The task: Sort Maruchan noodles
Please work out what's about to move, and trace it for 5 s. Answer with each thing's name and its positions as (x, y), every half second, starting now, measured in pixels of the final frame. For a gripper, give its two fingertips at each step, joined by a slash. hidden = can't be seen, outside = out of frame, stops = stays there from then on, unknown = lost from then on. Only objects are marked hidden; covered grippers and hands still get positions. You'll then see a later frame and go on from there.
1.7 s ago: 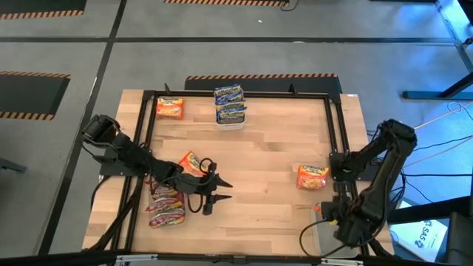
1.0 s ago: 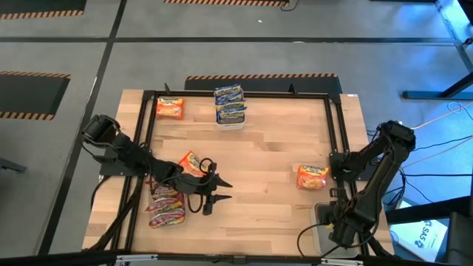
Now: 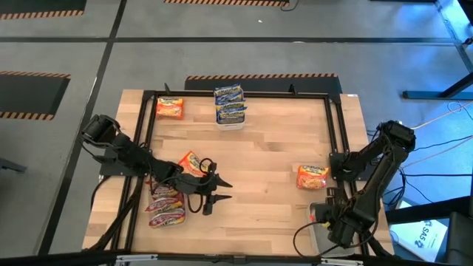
orange Maruchan noodle packet: (313, 177) (313, 177) (313, 177) (313, 177) hidden (310, 177) (304, 177) (286, 183) (262, 191) (251, 194) (251, 194)
robot's right gripper: (327, 220)/(327, 208) (327, 211)/(329, 200) (326, 210)/(329, 199) (322, 201)/(325, 190) (311, 182)/(317, 173) (305, 182)/(311, 174) (298, 182)/(304, 175) (281, 188)/(287, 181) (259, 196)/(262, 187) (250, 200)/(251, 189) (259, 213)/(259, 201)

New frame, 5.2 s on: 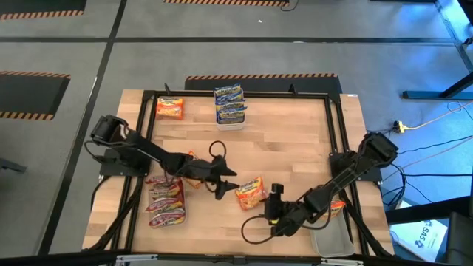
orange Maruchan noodle packet: (251, 194) (251, 194) (250, 194) (250, 195) (251, 197) (251, 200) (250, 201) (249, 202) (248, 201) (250, 202) (263, 206)
robot's left gripper: (237, 175)/(239, 186) (246, 178)/(249, 188) (246, 188)/(248, 196) (248, 192)/(250, 199) (252, 195)/(252, 200) (251, 199)/(251, 203) (248, 199)/(248, 203) (247, 197)/(246, 202) (247, 197)/(246, 202) (248, 197)/(247, 203) (239, 201)/(237, 209)
robot's right gripper: (259, 214)/(259, 202) (256, 214)/(257, 204) (255, 215)/(256, 204) (255, 214)/(255, 204) (254, 216)/(255, 205) (259, 214)/(259, 203) (253, 208)/(253, 195) (246, 206)/(247, 190) (248, 206)/(249, 191) (249, 201)/(249, 198) (267, 206)/(266, 204)

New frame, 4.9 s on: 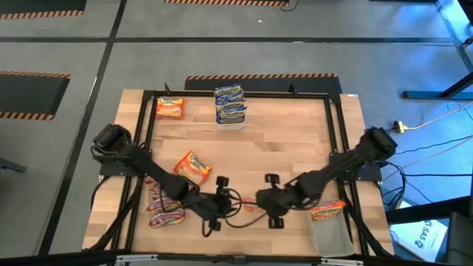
orange Maruchan noodle packet: (326, 211) (326, 211) (326, 211) (327, 209) (330, 208) (327, 206) (326, 203) stops
orange Maruchan noodle packet: (256, 204) (289, 213) (321, 221) (324, 217) (331, 219) (327, 217) (325, 215) stops
gray plastic bin: (330, 229) (330, 229) (330, 229) (330, 228) (333, 228) (329, 225) (326, 222) stops
robot's left gripper: (240, 199)/(239, 207) (238, 202)/(237, 210) (240, 202)/(239, 210) (243, 198)/(242, 206) (243, 197)/(243, 205) (243, 196)/(243, 204) (244, 195)/(243, 203) (243, 198)/(242, 206) (243, 198)/(242, 206) (242, 192)/(241, 200) (200, 157)/(204, 164)
robot's right gripper: (260, 205)/(260, 202) (296, 215)/(295, 212) (328, 225)/(328, 222) (331, 220)/(331, 218) (338, 223)/(338, 220) (329, 221)/(329, 219) (327, 217)/(327, 215) (328, 217)/(329, 209) (330, 217)/(331, 208) (291, 207)/(294, 198) (257, 193)/(260, 184)

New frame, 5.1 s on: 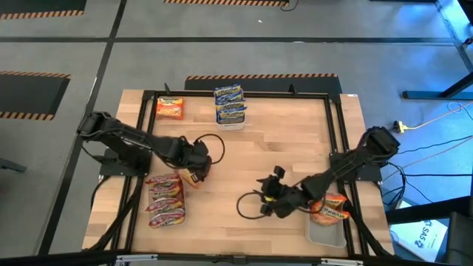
orange Maruchan noodle packet: (193, 169) (193, 169) (212, 182) (227, 190) (232, 192) (233, 192) (233, 192) (233, 192) (231, 194) stops
robot's left gripper: (196, 156)/(199, 162) (193, 164)/(196, 169) (214, 178)/(216, 183) (240, 194)/(240, 200) (228, 188)/(228, 195) (221, 191)/(222, 198) (218, 188)/(219, 195) (219, 190)/(219, 197) (220, 192)/(220, 198) (217, 193)/(217, 200) (216, 194)/(216, 201)
robot's right gripper: (254, 190)/(257, 182) (250, 190)/(254, 182) (250, 190)/(253, 182) (250, 192)/(253, 183) (250, 194)/(253, 186) (244, 193)/(251, 182) (240, 197)/(247, 188) (238, 197)/(246, 190) (231, 198)/(238, 193) (228, 197)/(234, 190) (234, 204)/(240, 197)

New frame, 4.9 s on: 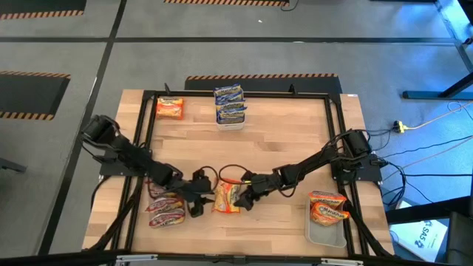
orange Maruchan noodle packet: (228, 196) (226, 194) (226, 194) (225, 194) (225, 196) (236, 198) (263, 197) (295, 204) (318, 213) (326, 218) (325, 222)
robot's left gripper: (215, 195)/(214, 202) (218, 190)/(218, 197) (218, 190)/(218, 197) (220, 191)/(220, 198) (219, 196)/(219, 203) (216, 201)/(215, 208) (217, 197)/(217, 204) (220, 192)/(220, 199) (223, 185)/(223, 192) stops
robot's right gripper: (233, 204)/(239, 197) (233, 197)/(241, 191) (228, 197)/(235, 193) (223, 199)/(231, 193) (225, 195)/(227, 194) (232, 198)/(232, 197) (262, 201)/(262, 201) (299, 208)/(299, 208) (332, 221)/(332, 221) (331, 221)/(331, 221) (326, 224)/(326, 223)

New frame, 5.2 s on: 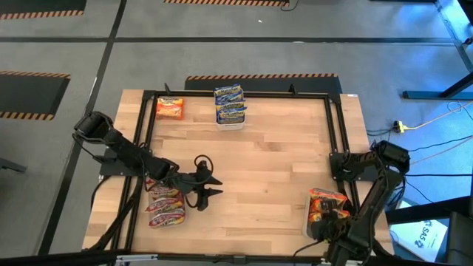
orange Maruchan noodle packet: (169, 108) (169, 108) (169, 108) (169, 108) (170, 108) (174, 111) (190, 130) (208, 157) (228, 180) (234, 187) (234, 186)
robot's left gripper: (223, 184)/(223, 191) (223, 185)/(223, 192) (209, 156)/(211, 163) (182, 115)/(187, 118) (168, 104)/(174, 106) (172, 111)/(177, 114) (188, 130)/(191, 134) (203, 156)/(205, 162) (223, 179)/(224, 184) (234, 188)/(234, 195) (224, 191)/(225, 198)
robot's right gripper: (325, 224)/(324, 220) (315, 228)/(315, 215) (266, 218)/(268, 206) (251, 196)/(255, 186) (249, 191)/(253, 182) (247, 193)/(252, 184) (247, 194)/(251, 184) (247, 196)/(251, 187) (258, 189)/(262, 179) (259, 184)/(263, 175) (247, 180)/(254, 170)

